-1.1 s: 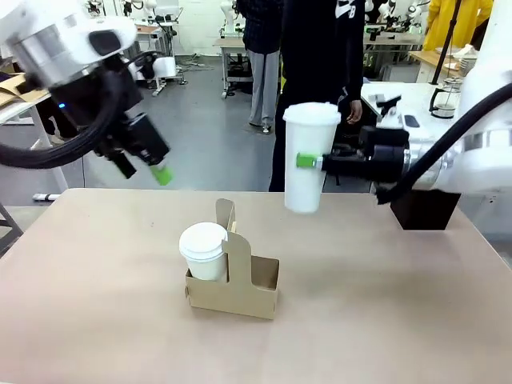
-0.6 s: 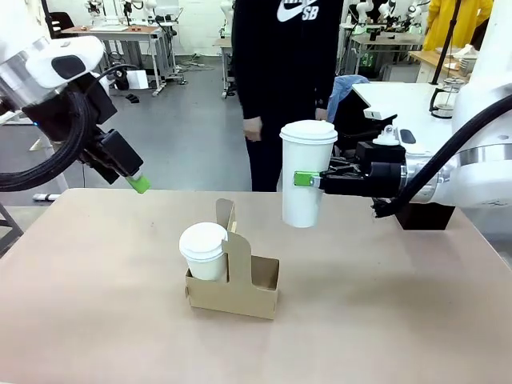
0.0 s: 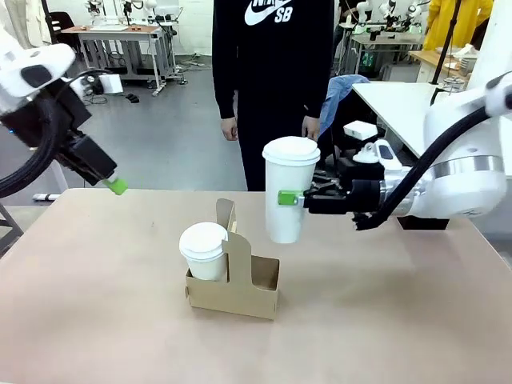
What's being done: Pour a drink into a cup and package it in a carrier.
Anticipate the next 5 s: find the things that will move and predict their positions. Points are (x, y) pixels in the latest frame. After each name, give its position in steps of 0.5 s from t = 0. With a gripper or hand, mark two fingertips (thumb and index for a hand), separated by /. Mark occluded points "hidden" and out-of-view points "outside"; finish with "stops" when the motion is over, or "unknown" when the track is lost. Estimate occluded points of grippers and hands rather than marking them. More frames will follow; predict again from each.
white lidded paper cup: (288, 190) (270, 216) (265, 229) (264, 240) (267, 256) (266, 264) (266, 268) stops
hand on the left: (236, 138)/(231, 141) (230, 151)/(228, 155) (220, 171)/(218, 176) (197, 191)/(192, 197) (203, 193)/(198, 198) (209, 192)/(204, 197) (231, 190)/(225, 195) stops
hand on the right: (304, 137)/(309, 142) (301, 157)/(307, 162) (307, 167)/(313, 172) (302, 178)/(308, 182) (312, 184)/(319, 187) (316, 189)/(323, 192) (324, 189)/(330, 192) stops
robot's left gripper: (120, 193)/(98, 183) (89, 202)/(74, 191) stops
robot's right gripper: (268, 186)/(273, 199) (251, 209)/(259, 226) (244, 220)/(252, 238) (245, 234)/(254, 251) (248, 252)/(259, 270) (248, 258)/(262, 279) (251, 257)/(268, 283) (270, 245)/(286, 272) (313, 217)/(319, 241) (375, 186)/(361, 199) (412, 182)/(395, 191)

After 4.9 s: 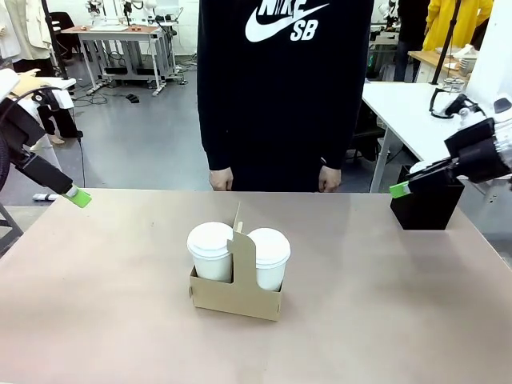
white lidded paper cup: (266, 269) (266, 269) (266, 269) (266, 269) (266, 269) (281, 229) (299, 180) (313, 140) hidden hidden hidden
white lidded paper cup: (213, 261) (213, 261) (213, 261) (213, 261) (214, 260) (242, 226) (277, 183) (318, 143) (386, 116) (433, 104) (448, 104)
brown cardboard cup carrier: (236, 271) (236, 271) (236, 271) (236, 271) (236, 271) (259, 234) (287, 188) (325, 146) (397, 118) (444, 107) (458, 107)
hand on the left: (230, 189)/(225, 194) (230, 189)/(225, 194) (232, 190)/(227, 195) (255, 171)/(252, 178) (260, 211)/(234, 226) (278, 187)/(254, 201) (301, 144)/(287, 154) (335, 105)/(330, 111) (411, 85)/(416, 85) (461, 79)/(471, 78) (473, 81)/(484, 75)
robot's right gripper: (406, 182)/(389, 192) (418, 182)/(401, 191) (414, 180)/(397, 190) stops

